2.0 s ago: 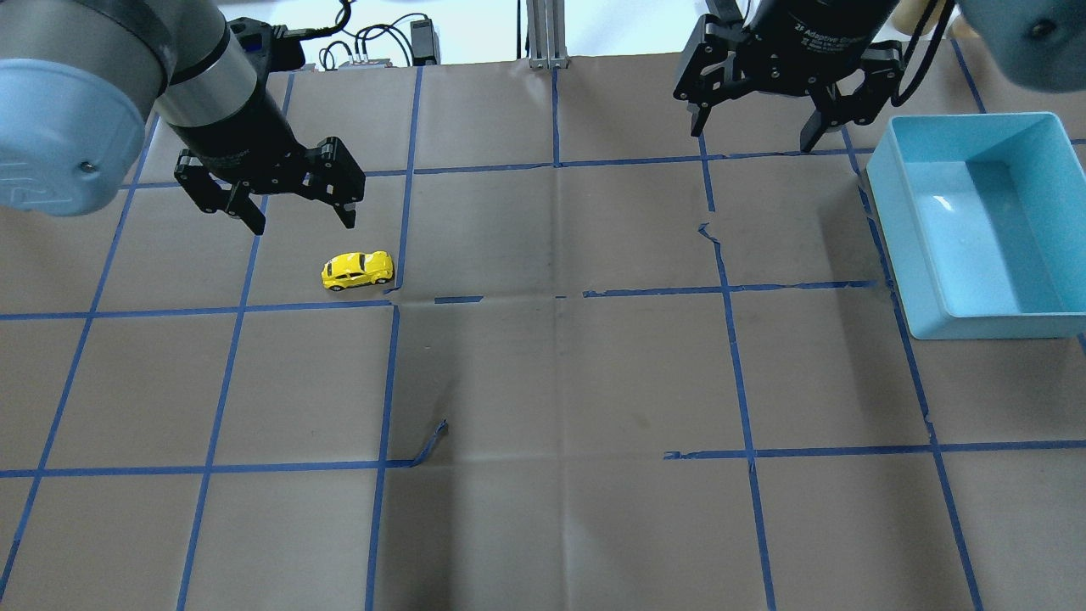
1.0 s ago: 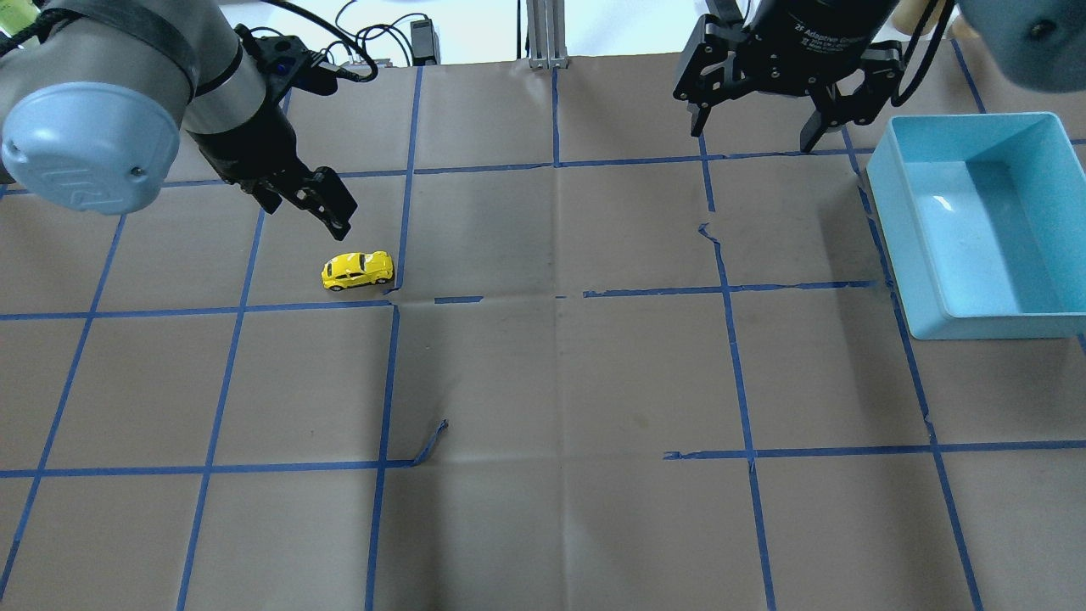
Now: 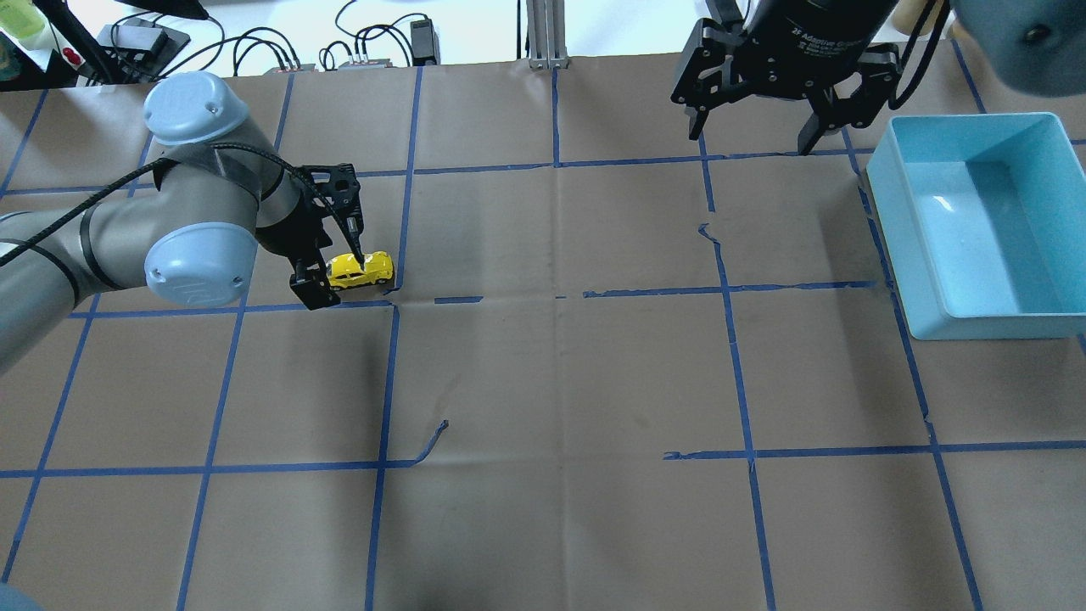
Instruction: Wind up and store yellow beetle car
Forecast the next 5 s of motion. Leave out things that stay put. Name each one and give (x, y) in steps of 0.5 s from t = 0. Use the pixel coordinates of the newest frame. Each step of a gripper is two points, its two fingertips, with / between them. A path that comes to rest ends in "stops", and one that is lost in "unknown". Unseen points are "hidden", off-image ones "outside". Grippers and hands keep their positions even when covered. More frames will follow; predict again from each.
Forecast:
robot's left gripper: (330, 247)/(337, 300) (341, 250)/(336, 304) (340, 232)/(335, 285) (352, 235)/(347, 286) (363, 249)/(357, 295) (362, 261)/(358, 292) (360, 262)/(356, 287) (352, 257)/(348, 281) (365, 255)/(361, 279) (373, 259)/(368, 283) (370, 265)/(365, 288)

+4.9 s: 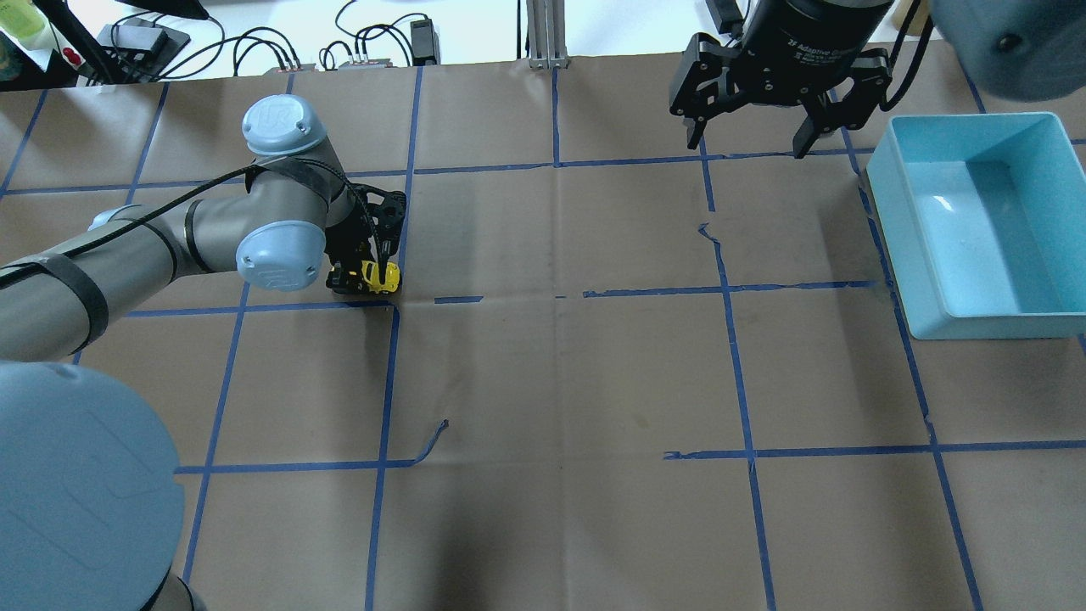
yellow beetle toy car: (365, 278) (356, 280) (346, 282) (331, 282) (314, 283) (294, 284) (308, 285) (381, 285) (500, 284) (665, 278) (774, 275)
robot's left gripper: (371, 264)/(366, 288) (363, 267)/(358, 291) (351, 270)/(346, 294) (336, 269)/(331, 293) (323, 270)/(318, 294) (300, 272)/(295, 295) (284, 274)/(278, 297) (272, 252)/(264, 286) (259, 228)/(249, 267) (264, 216)/(257, 260) (301, 194)/(311, 239)
robot's right gripper: (697, 141)/(793, 150) (697, 142)/(793, 151) (696, 141)/(793, 150) (696, 141)/(793, 150) (696, 141)/(793, 150) (696, 141)/(793, 150) (696, 141)/(793, 150) (696, 141)/(793, 150) (698, 143)/(794, 151) (705, 152)/(800, 149) (746, 159)/(829, 134)

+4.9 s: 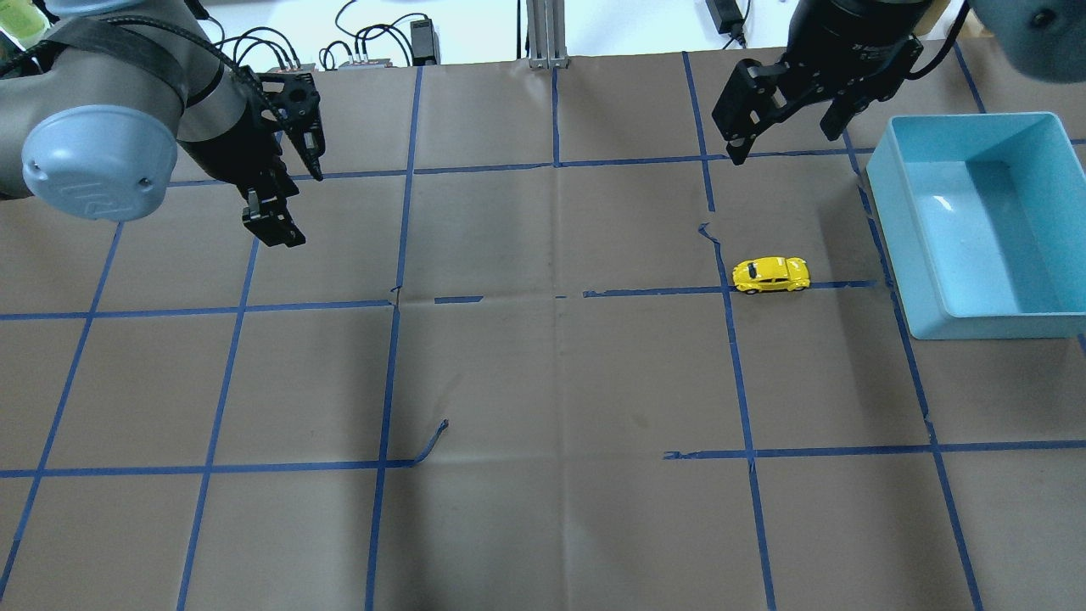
yellow beetle toy car: (770, 275) (797, 274) (808, 273) (808, 273) (808, 273) (808, 271) (811, 261) (825, 229) (876, 203) (956, 199) (1004, 212)
robot's left gripper: (296, 197)/(303, 242) (308, 183)/(343, 222) (302, 172)/(360, 192) (293, 201)/(358, 203) (292, 216)/(359, 211) (289, 214)/(357, 208) (287, 213)/(356, 208) (287, 215)/(355, 210) (289, 217)/(356, 212) stops
robot's right gripper: (738, 157)/(823, 135) (787, 206)/(841, 162) (806, 255)/(830, 203) (818, 274)/(812, 221) (817, 277)/(805, 227) (814, 284)/(800, 239) (810, 275)/(803, 251) (822, 240)/(823, 214) (857, 200)/(882, 183) (959, 180)/(992, 173) (993, 201)/(1023, 200)

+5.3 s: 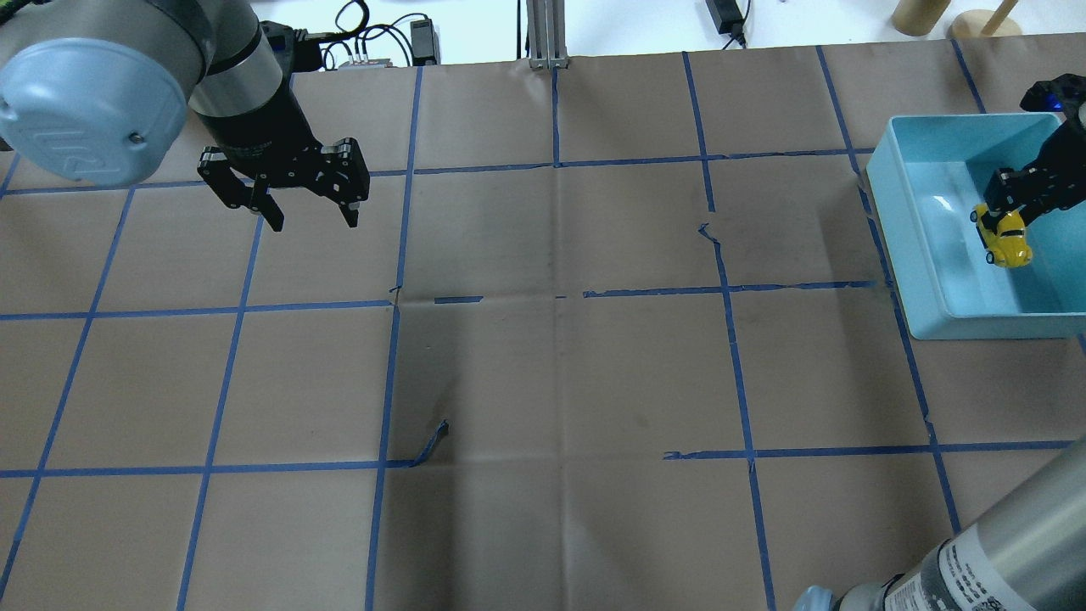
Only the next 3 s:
robot's right gripper: (991, 221)/(1020, 220) (989, 227)/(1019, 226) (989, 207)/(1047, 202) (923, 159)/(997, 145) (765, 161)/(856, 149) (721, 179)/(814, 170) (723, 181)/(816, 173)

